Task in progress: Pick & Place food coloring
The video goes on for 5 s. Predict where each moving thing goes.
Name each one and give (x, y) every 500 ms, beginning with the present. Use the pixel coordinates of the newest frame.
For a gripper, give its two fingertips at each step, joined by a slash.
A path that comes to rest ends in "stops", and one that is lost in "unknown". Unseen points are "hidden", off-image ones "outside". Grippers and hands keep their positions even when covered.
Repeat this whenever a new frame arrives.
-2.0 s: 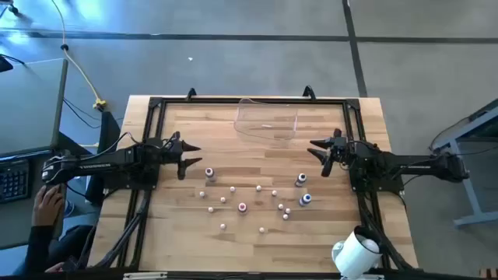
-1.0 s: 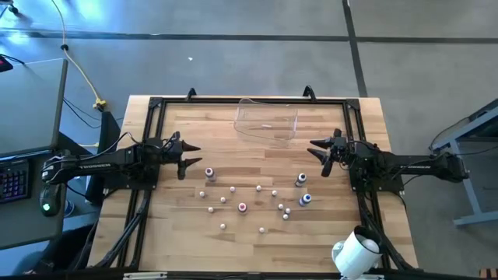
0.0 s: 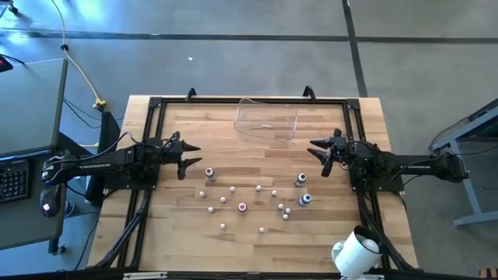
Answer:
robot's left gripper: (201, 150)/(202, 159) (201, 150)/(202, 159) (201, 150)/(202, 159) (202, 147)/(203, 156) (202, 144)/(204, 152) (204, 151)/(203, 160) (212, 152)/(210, 162) (218, 167)/(216, 177) (214, 164)/(215, 173) (213, 166)/(214, 175) (213, 169)/(214, 176)
robot's right gripper: (307, 149)/(310, 142) (307, 149)/(310, 142) (307, 149)/(310, 142) (307, 149)/(310, 142) (307, 149)/(310, 142) (307, 149)/(310, 142) (307, 149)/(310, 142) (307, 149)/(310, 142) (308, 149)/(310, 142) (311, 139)/(314, 133) (311, 139)/(314, 133)

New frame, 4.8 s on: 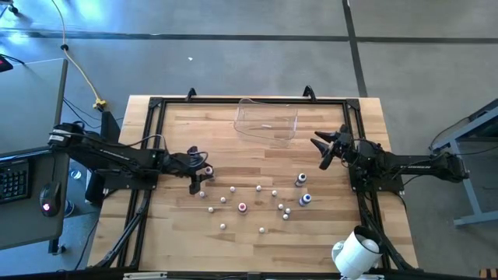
dark purple food coloring bottle: (210, 173) (212, 171) (221, 136) (239, 115) (249, 113) (249, 115) hidden hidden hidden hidden (249, 116)
robot's left gripper: (213, 168)/(214, 176) (216, 167)/(217, 174) (225, 131)/(229, 138) (246, 107)/(250, 112) (251, 105)/(256, 110) (248, 107)/(253, 112) (248, 107)/(254, 112) (252, 97)/(258, 103) (255, 102)/(258, 110) (229, 105)/(231, 114) (220, 128)/(219, 139)
robot's right gripper: (311, 139)/(314, 133) (311, 139)/(314, 133) (314, 133)/(319, 127) (314, 133)/(319, 128) (314, 134)/(318, 128) (313, 134)/(318, 129) (313, 134)/(318, 129) (313, 134)/(318, 129) (305, 156)/(306, 148) (297, 170)/(296, 161) (293, 180)/(293, 171)

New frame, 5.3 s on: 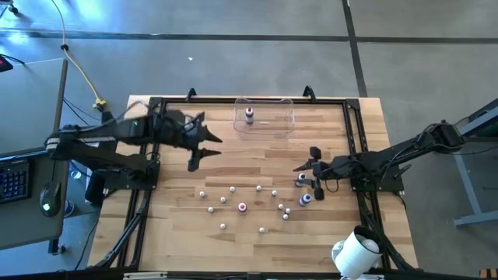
dark blue food coloring bottle: (300, 180) (300, 180) (300, 180) (292, 165) (276, 142) (262, 128) (251, 120) (247, 121) stops
robot's right gripper: (294, 181)/(293, 172) (296, 182)/(295, 174) (299, 183)/(298, 175) (292, 174)/(292, 168) (284, 139)/(286, 133) (251, 115)/(254, 110) (245, 117)/(248, 113) (241, 121)/(244, 116) stops

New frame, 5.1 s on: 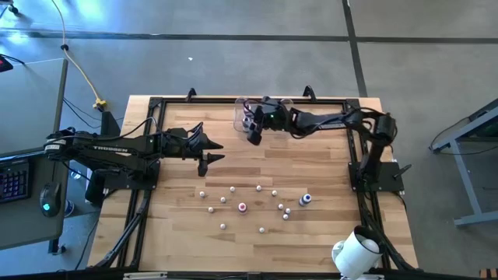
robot's right gripper: (243, 122)/(246, 116) (247, 126)/(248, 124) (248, 122)/(248, 122) (245, 127)/(245, 127) (245, 126)/(245, 126) (246, 122)/(246, 122) (243, 129)/(243, 129) (245, 150)/(245, 149) (244, 194)/(241, 187) (240, 205)/(236, 194) (239, 209)/(234, 198)

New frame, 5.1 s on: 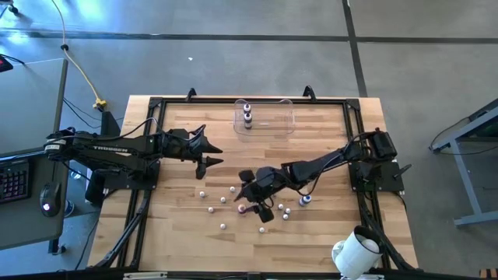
red food coloring bottle: (242, 208) (242, 209) (240, 195) (239, 181) (237, 167) (240, 156) (242, 149) hidden hidden (237, 149) (237, 151)
robot's left gripper: (223, 152)/(224, 161) (223, 152)/(224, 161) (223, 152)/(224, 160) (223, 152)/(224, 161) (223, 152)/(224, 161) (223, 152)/(224, 160) (231, 152)/(231, 161) (248, 151)/(247, 160) (251, 145)/(250, 154) (249, 148)/(248, 156) (245, 150)/(245, 155)
robot's right gripper: (240, 213)/(235, 203) (246, 212)/(241, 201) (241, 215)/(235, 205) (237, 209)/(234, 201) (233, 165)/(232, 157) (242, 134)/(241, 132) (246, 145)/(245, 137) (281, 125)/(284, 117) (291, 126)/(294, 119) stops

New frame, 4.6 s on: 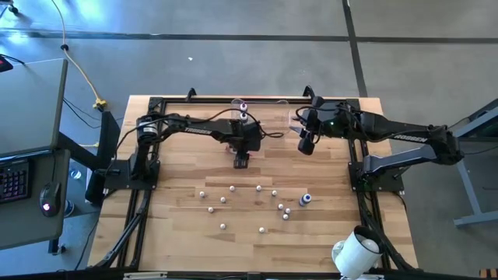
red food coloring bottle: (237, 149) (237, 151) (238, 152) (231, 135) (235, 124) (244, 121) (245, 123) (245, 125) stops
robot's left gripper: (248, 148)/(247, 156) (245, 150)/(245, 155) (251, 153)/(250, 158) (254, 137)/(252, 143) (236, 118)/(235, 124) (256, 120)/(255, 125) (251, 121)/(252, 126) stops
robot's right gripper: (290, 127)/(292, 120) (290, 127)/(292, 120) (290, 127)/(292, 120) (290, 128)/(293, 120) (291, 128)/(293, 121) (291, 128)/(293, 121) (289, 126)/(292, 119) (267, 127)/(270, 120) (257, 122)/(261, 116) (251, 122)/(254, 116) (253, 119)/(256, 113)

